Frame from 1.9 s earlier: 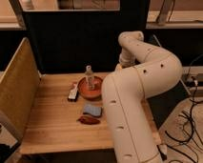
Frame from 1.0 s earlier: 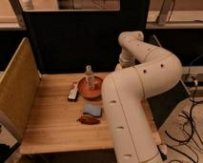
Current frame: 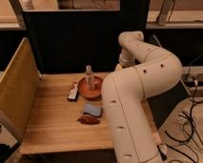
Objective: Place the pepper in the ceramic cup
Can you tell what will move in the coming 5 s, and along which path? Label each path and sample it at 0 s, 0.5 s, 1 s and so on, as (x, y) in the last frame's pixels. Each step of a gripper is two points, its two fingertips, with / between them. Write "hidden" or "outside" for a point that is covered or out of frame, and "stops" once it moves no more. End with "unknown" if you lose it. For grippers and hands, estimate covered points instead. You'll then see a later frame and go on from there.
robot's right gripper: (116, 77)/(131, 70) (112, 77)/(126, 69) (102, 81)/(112, 70) (105, 85)/(114, 72) (108, 90)/(117, 76) (105, 91)/(113, 78) (96, 97)/(101, 82) (93, 107)/(97, 89) (92, 107)/(96, 89) (86, 115)/(87, 97) (85, 122)/(86, 104)

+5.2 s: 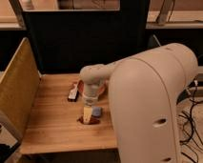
dark red pepper: (89, 120) (89, 120) (89, 120) (89, 121) (89, 121) (89, 122) (89, 122) (88, 125) (89, 122) (93, 111) (99, 99)
robot's right gripper: (86, 123)/(86, 105) (86, 123)/(86, 105) (85, 125)/(87, 108) (84, 132)/(86, 114) (82, 136)/(84, 119) (81, 136)/(83, 120) (81, 132)/(83, 122) (81, 129)/(81, 127) (81, 125)/(81, 124) (84, 110)/(85, 109) (93, 97)/(93, 97)

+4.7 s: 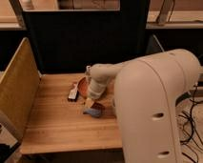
dark red pepper: (95, 106) (102, 94) (102, 85) (111, 87) (118, 90) (116, 94) stops
robot's right gripper: (87, 105)/(88, 104) (95, 91)/(96, 90) (95, 81)/(96, 80) (109, 81)/(109, 80) (111, 84)/(112, 83) (107, 91)/(108, 90) (106, 89)/(108, 88) (106, 89)/(108, 88) (106, 89)/(108, 88) (105, 91)/(109, 87) (102, 94)/(112, 83)

